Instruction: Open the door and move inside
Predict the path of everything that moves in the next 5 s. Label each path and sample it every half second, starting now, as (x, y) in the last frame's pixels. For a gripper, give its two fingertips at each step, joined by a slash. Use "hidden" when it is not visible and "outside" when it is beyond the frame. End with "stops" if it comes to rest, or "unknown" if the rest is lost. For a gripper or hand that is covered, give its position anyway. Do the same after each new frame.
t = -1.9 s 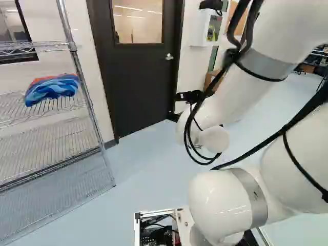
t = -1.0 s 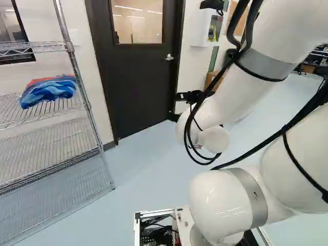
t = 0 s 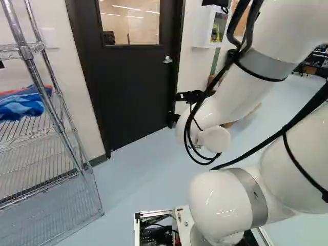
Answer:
dark door with window: (132, 67) (127, 71) (119, 75) (112, 80) (109, 84) stops
robot's right gripper: (170, 111)/(192, 110) (170, 111)/(192, 110) (170, 111)/(192, 110) (170, 111)/(192, 110) (170, 111)/(192, 110) (170, 111)/(192, 110) (169, 110)/(191, 109) (170, 106)/(192, 105) (174, 97)/(196, 97) (176, 90)/(197, 89) (176, 85)/(197, 81)

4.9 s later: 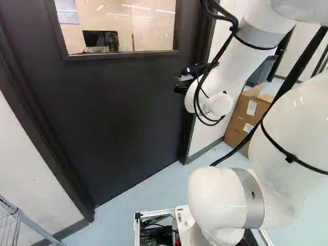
robot's right gripper: (176, 85)/(197, 82) (175, 81)/(195, 75) (170, 77)/(189, 67) (169, 76)/(187, 67) (167, 82)/(184, 73) (165, 88)/(182, 80) (165, 95)/(182, 87) (165, 101)/(182, 93) (166, 99)/(182, 91) (166, 95)/(183, 86) (166, 89)/(184, 80)

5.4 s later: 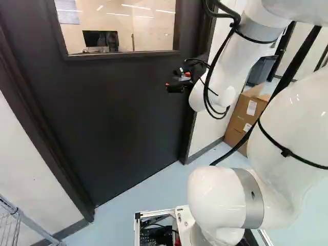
dark door with window: (108, 86) (108, 86) (108, 86) (108, 86) (108, 85) (106, 85) (106, 85) (106, 85) (105, 84) (103, 83) (101, 83)
robot's right gripper: (166, 84)/(184, 74) (165, 82)/(182, 73) (165, 87)/(181, 79) (164, 92)/(181, 84) (164, 97)/(180, 90) (164, 102)/(179, 95) (164, 102)/(179, 94) (163, 100)/(177, 93) (159, 99)/(173, 91) (156, 97)/(170, 89) (153, 95)/(166, 88)

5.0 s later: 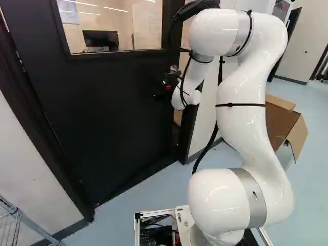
dark door with window: (101, 83) (99, 82) (97, 81) (95, 80) stops
robot's right gripper: (153, 95)/(166, 88) (149, 94)/(162, 86) (146, 92)/(158, 84) (142, 91)/(153, 82) (140, 90)/(151, 82) (140, 90)/(151, 82) (141, 92)/(153, 84) (143, 94)/(156, 86) (147, 96)/(160, 88) (149, 97)/(163, 90) (151, 99)/(167, 92)

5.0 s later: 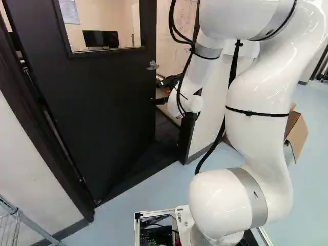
dark door with window: (93, 79) (93, 79) (93, 79) (93, 79) (93, 79) (93, 79) (91, 80) (92, 83) (93, 85) (94, 88) (91, 92)
robot's right gripper: (151, 99)/(167, 92) (155, 100)/(172, 95) (160, 102)/(179, 98) (165, 104)/(185, 102) stops

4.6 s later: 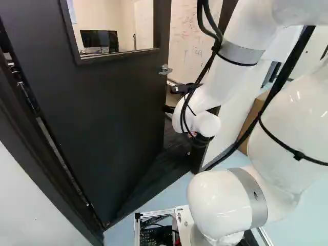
dark door with window: (94, 88) (90, 92) (84, 100) (80, 104) (77, 107) stops
robot's right gripper: (166, 104)/(186, 103) (166, 104)/(186, 103) (166, 104)/(186, 103) (166, 104)/(186, 103) (166, 104)/(186, 103) (162, 104)/(182, 101) (157, 102)/(177, 100) (153, 102)/(173, 100) (149, 101)/(169, 101) (144, 101)/(164, 101) (138, 102)/(159, 102)

